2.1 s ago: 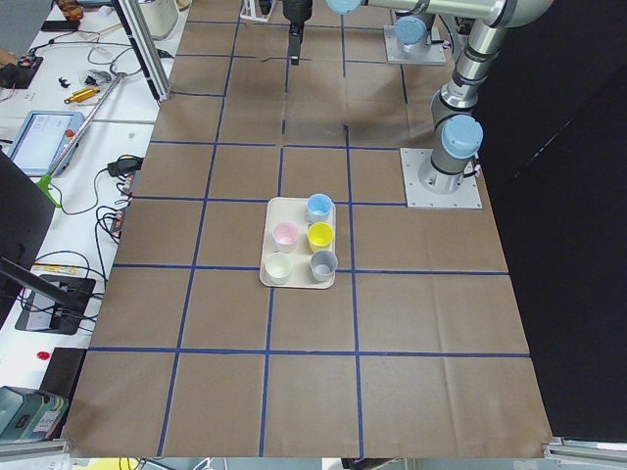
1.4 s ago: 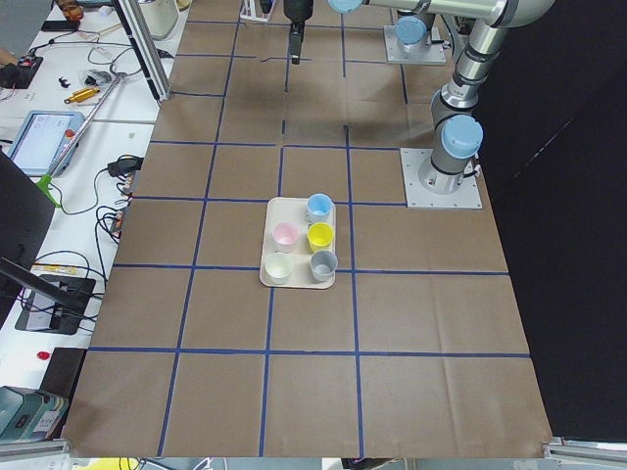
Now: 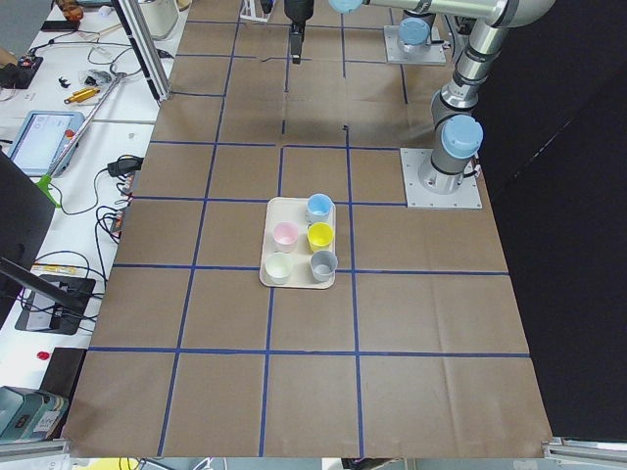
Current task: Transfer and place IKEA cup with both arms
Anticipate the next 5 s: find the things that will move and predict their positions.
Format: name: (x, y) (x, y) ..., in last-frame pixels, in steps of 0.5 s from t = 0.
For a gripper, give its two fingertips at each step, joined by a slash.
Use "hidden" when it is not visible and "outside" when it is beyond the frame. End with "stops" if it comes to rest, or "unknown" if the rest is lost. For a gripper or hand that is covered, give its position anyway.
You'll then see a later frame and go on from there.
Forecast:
robot's left gripper: (296, 64)/(299, 44) (300, 55)/(302, 30) (301, 44)/(297, 13) (299, 16)/outside (291, 5)/outside outside outside outside outside outside outside

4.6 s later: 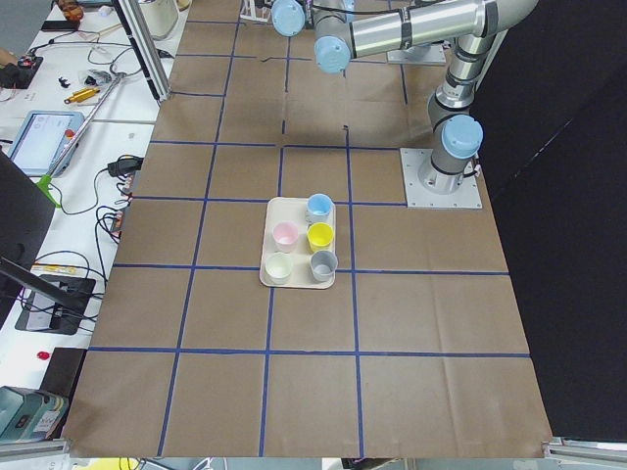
light blue cup: hidden hidden hidden (289, 116) (283, 163) (282, 189) (284, 196) (287, 204) stops
robot's left gripper: outside outside (285, 45)/(285, 44) (292, 108)/(292, 107) (285, 157)/(285, 156) (282, 187)/(282, 187) (285, 198)/(286, 197) (285, 200)/(286, 197) (282, 199)/(284, 186) (277, 157)/(281, 145) (289, 89)/(293, 77)

